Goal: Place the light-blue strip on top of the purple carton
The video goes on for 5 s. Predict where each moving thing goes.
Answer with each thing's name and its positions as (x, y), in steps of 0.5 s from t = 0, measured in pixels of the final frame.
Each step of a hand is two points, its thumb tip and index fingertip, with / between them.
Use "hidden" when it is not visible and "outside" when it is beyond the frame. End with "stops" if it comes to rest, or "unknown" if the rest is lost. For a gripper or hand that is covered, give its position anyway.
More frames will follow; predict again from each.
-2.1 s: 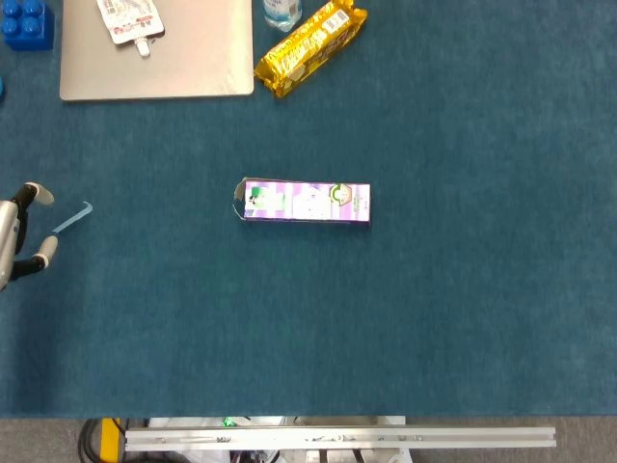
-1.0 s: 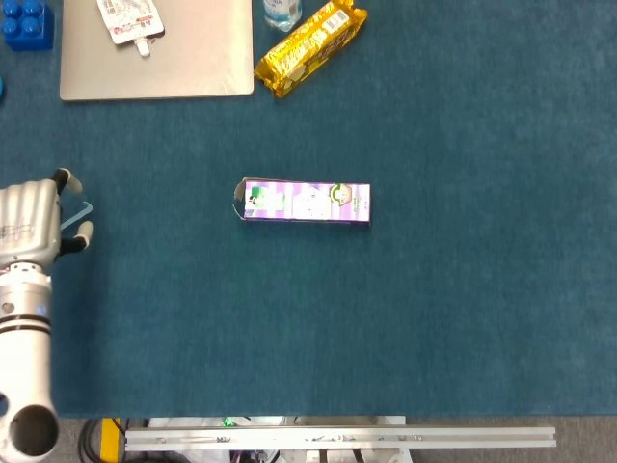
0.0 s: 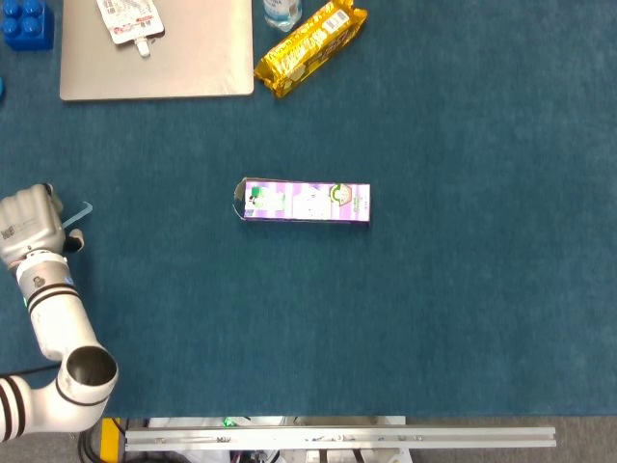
light-blue strip: (74, 218) (74, 218) (74, 218) (74, 218) (74, 217) (73, 217) (77, 210) (116, 182) (200, 189) (254, 196) (276, 199)
silver robot hand: (77, 231)/(61, 209) (72, 232)/(58, 216) (75, 228)/(61, 215) (72, 225)/(62, 216) (70, 222)/(62, 216) (71, 221)/(64, 217) (77, 214)/(73, 210) (116, 188)/(111, 182) (196, 194)/(196, 186) (250, 203)/(252, 193) (270, 205)/(273, 195)

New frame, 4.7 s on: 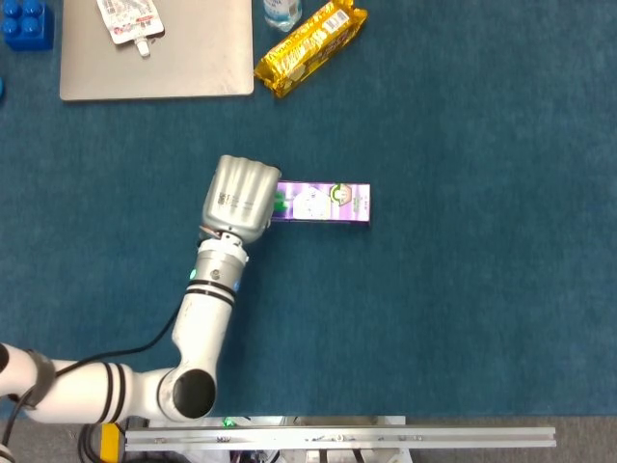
light-blue strip: (272, 198) (280, 200) (281, 201) (283, 207) (283, 210) (285, 210) (286, 209) (286, 209) (289, 208) stops
silver robot hand: (267, 205)/(271, 195) (272, 205)/(275, 196) (273, 207)/(277, 198) (284, 209)/(288, 195) (286, 216)/(292, 200) (286, 221)/(295, 206) (284, 220)/(293, 204) (283, 218)/(292, 202) (289, 216)/(298, 199) (294, 214)/(304, 196) (294, 213)/(304, 194)

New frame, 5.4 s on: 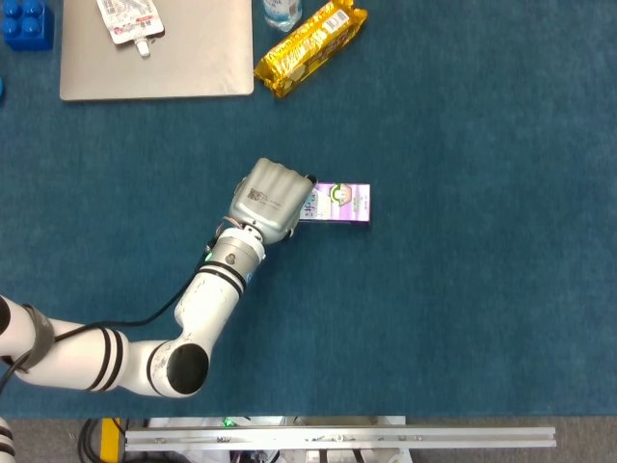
silver robot hand: (294, 214)/(306, 196) (298, 212)/(308, 194) (302, 213)/(313, 195) (306, 213)/(317, 195) (306, 212)/(316, 194) (302, 210)/(312, 193) (301, 211)/(311, 193) (301, 213)/(312, 195) (304, 214)/(315, 196) stops

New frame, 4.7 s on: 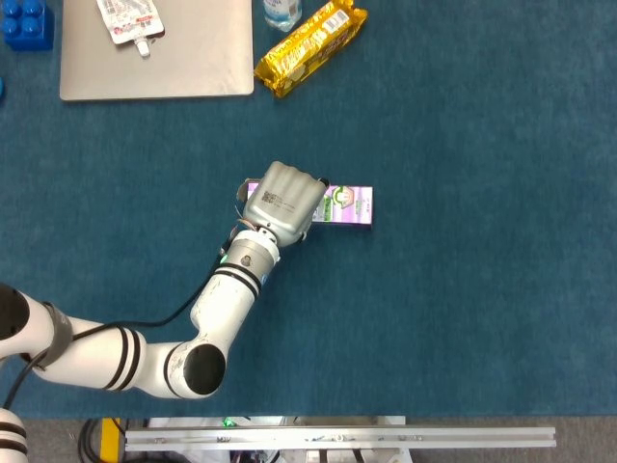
silver robot hand: (308, 216)/(318, 199) (306, 211)/(316, 193) (306, 212)/(316, 194) (303, 210)/(314, 191) (301, 209)/(312, 190) (297, 211)/(307, 191) (295, 213)/(306, 194) (297, 217)/(308, 199) (301, 221)/(311, 203) (297, 208)/(307, 191) (250, 176)/(260, 154)

